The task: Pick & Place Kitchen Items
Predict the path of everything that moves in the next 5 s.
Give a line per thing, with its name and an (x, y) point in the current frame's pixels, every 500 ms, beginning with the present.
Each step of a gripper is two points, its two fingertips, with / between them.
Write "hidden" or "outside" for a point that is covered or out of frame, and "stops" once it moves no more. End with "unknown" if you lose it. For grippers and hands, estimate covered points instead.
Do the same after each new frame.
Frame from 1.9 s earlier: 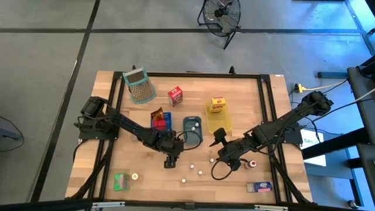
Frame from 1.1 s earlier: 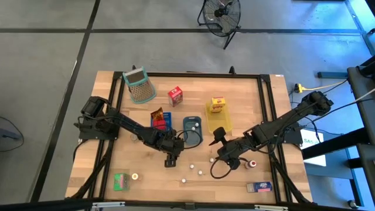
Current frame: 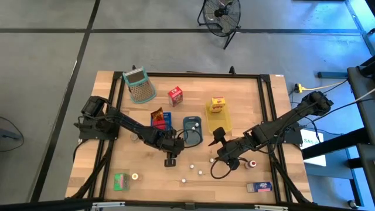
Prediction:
robot's left gripper: (179, 149)/(179, 154) (179, 151)/(179, 153) (178, 150)/(178, 152) (178, 145)/(178, 148) (185, 129)/(185, 131) (190, 122)/(190, 124) (191, 124)/(191, 126) stops
robot's right gripper: (215, 158)/(209, 146) (215, 158)/(209, 146) (215, 159)/(208, 146) (216, 157)/(211, 145) (219, 157)/(215, 145) (222, 160)/(217, 148) stops

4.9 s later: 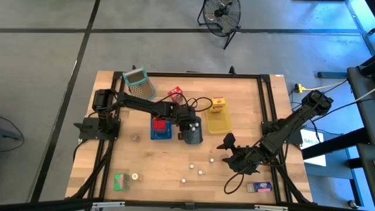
robot's left gripper: (190, 125)/(190, 127) (189, 124)/(189, 126) (188, 123)/(189, 126) (188, 123)/(189, 126) (188, 121)/(189, 127) (189, 120)/(190, 127) (189, 117)/(190, 123) (185, 123)/(185, 130) (184, 121)/(184, 129) (183, 124)/(183, 135) (172, 148)/(172, 159)

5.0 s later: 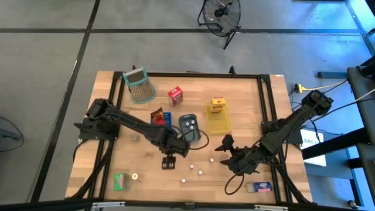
robot's left gripper: (172, 148)/(172, 159) (152, 138)/(152, 150) (137, 130)/(140, 140) (131, 130)/(137, 138) (129, 132)/(137, 137) (127, 135)/(136, 140) (130, 132)/(138, 137) stops

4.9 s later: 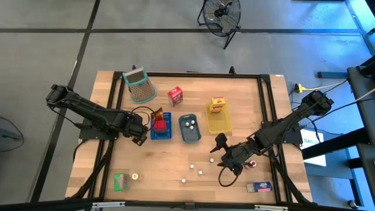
robot's left gripper: (131, 132)/(138, 138) (130, 132)/(137, 139) (133, 133)/(141, 140) (134, 136)/(140, 143) (133, 137)/(140, 145) (133, 138)/(140, 145) (134, 138)/(139, 145) (132, 140)/(137, 145) (133, 140)/(137, 145) (134, 140)/(138, 145) (142, 137)/(148, 141)

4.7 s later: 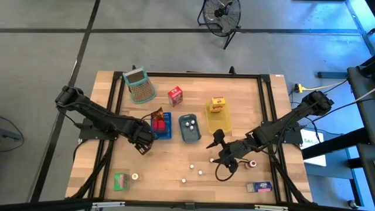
robot's left gripper: (136, 139)/(141, 144) (145, 138)/(151, 142) (153, 134)/(159, 137) (153, 133)/(160, 136) (154, 132)/(161, 134) (154, 132)/(161, 133) (154, 131)/(162, 133) (154, 132)/(161, 133) (156, 135)/(163, 137) stops
robot's right gripper: (213, 161)/(207, 148) (215, 163)/(208, 151) (221, 166)/(212, 155) (222, 166)/(213, 154) (225, 169)/(215, 158) stops

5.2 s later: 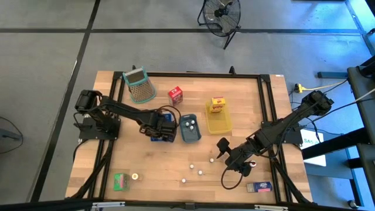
robot's left gripper: (156, 136)/(165, 139) (155, 132)/(164, 135) (152, 123)/(161, 128) (153, 120)/(160, 129) (166, 137)/(168, 148) (181, 150)/(179, 162) (187, 157)/(182, 168) (193, 161)/(187, 171) (196, 159)/(190, 168) (195, 162)/(190, 170) (195, 163)/(189, 172)
robot's right gripper: (227, 169)/(217, 158) (227, 169)/(217, 158) (226, 170)/(216, 159) (219, 168)/(211, 156) (215, 167)/(208, 154) (208, 157)/(204, 143) (206, 142)/(207, 127) (212, 142)/(212, 128) (214, 138)/(215, 124) stops

